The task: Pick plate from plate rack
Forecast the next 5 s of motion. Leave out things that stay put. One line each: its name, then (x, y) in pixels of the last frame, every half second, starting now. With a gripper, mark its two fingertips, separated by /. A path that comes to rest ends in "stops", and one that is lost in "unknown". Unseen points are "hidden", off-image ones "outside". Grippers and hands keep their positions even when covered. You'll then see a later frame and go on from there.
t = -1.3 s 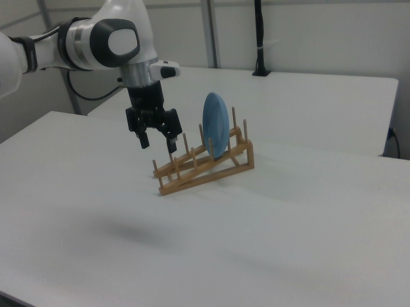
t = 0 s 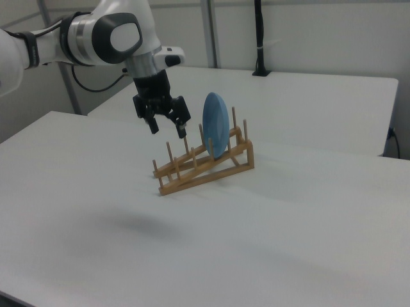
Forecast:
blue plate: (216, 125) (216, 125) (216, 125) (216, 125) (216, 125) (216, 125) (215, 114) (214, 98) (212, 83) (202, 80) (179, 106)
gripper: (181, 137)/(156, 133) (199, 116)/(174, 114) (219, 104)/(196, 108) (222, 108)/(204, 114) (225, 108)/(211, 114) (228, 110)/(216, 114) (225, 110)/(219, 112) (224, 105)/(222, 105) (223, 78)/(221, 78) (217, 68)/(215, 68) (185, 115)/(183, 114)

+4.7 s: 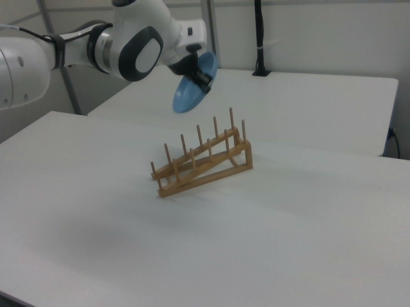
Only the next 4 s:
blue plate: (195, 82) (166, 126) (138, 170) (124, 199) (129, 210) (134, 220) (135, 223) stops
gripper: (207, 89)/(206, 88) (163, 136)/(161, 134) (147, 177)/(145, 176) (158, 201)/(156, 200) (169, 216)/(167, 216) (174, 223)/(160, 221) (183, 200)/(154, 196) (169, 159)/(139, 154) (165, 153)/(139, 148)

